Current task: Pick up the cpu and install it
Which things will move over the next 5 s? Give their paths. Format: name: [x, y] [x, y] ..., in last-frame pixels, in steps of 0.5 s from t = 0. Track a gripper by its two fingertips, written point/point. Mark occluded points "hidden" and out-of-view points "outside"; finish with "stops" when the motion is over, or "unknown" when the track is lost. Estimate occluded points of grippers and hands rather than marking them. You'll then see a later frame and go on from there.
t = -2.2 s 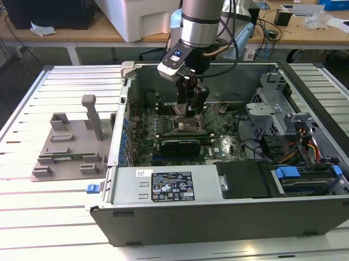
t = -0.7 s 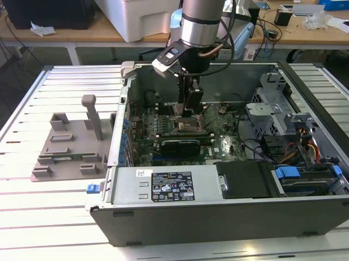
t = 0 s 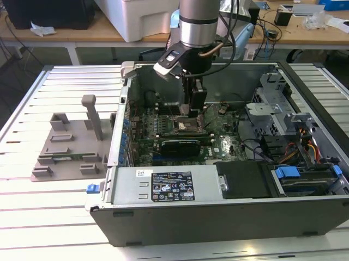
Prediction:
square silver CPU: [188, 110] [188, 110] [188, 111] [187, 112] [187, 114] [187, 117] [187, 119] [187, 121] stops
gripper: [192, 116]/[188, 106] [193, 116]/[189, 106] [192, 117]/[189, 107] [191, 118]/[188, 108] [190, 120]/[188, 110] [190, 123]/[187, 113] [189, 126]/[187, 116] [189, 128]/[187, 118] stops

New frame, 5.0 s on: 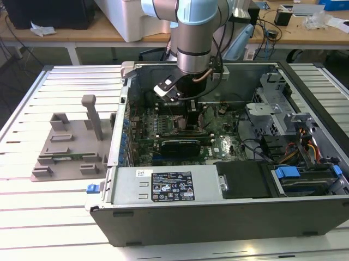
gripper: [189, 130]/[187, 119] [189, 127]/[187, 116] [189, 125]/[187, 114] [188, 121]/[188, 118] [188, 120]/[188, 120] [189, 116]/[189, 115] [189, 108]/[189, 108] [190, 103]/[190, 103] stops

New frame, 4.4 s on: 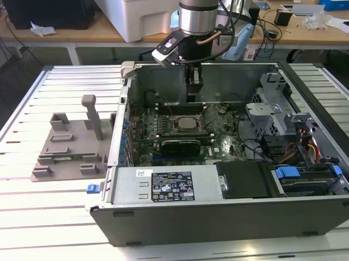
gripper: [190, 101]/[190, 101] [190, 101]/[190, 101] [197, 100]/[197, 100] [209, 100]/[209, 100] [218, 100]/[218, 100] [223, 102]/[222, 102] [222, 107]/[222, 107] [219, 110]/[219, 110] [212, 110]/[212, 110] [207, 110]/[207, 110] [205, 110]/[205, 110]

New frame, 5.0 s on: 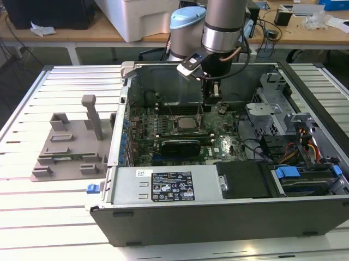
metal CPU socket retention plate: [198, 115] [197, 115] [195, 115] [191, 118] [188, 120] [187, 122] stops
gripper: [205, 110]/[205, 110] [204, 110]/[204, 110] [198, 112]/[198, 112] [188, 115]/[188, 115] [178, 118]/[178, 118] [175, 122]/[175, 122] [176, 122]/[176, 122] [180, 121]/[180, 121] [183, 119]/[183, 119] [188, 121]/[188, 120] [188, 119]/[188, 118]

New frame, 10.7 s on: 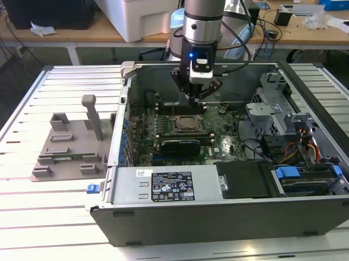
gripper: [192, 107]/[192, 107] [192, 107]/[192, 107] [192, 105]/[192, 105] [192, 105]/[192, 105] [192, 105]/[192, 105] [192, 105]/[192, 105] [192, 105]/[192, 105] [189, 105]/[189, 105] [180, 105]/[180, 105] [172, 105]/[172, 105] [167, 103]/[167, 103]

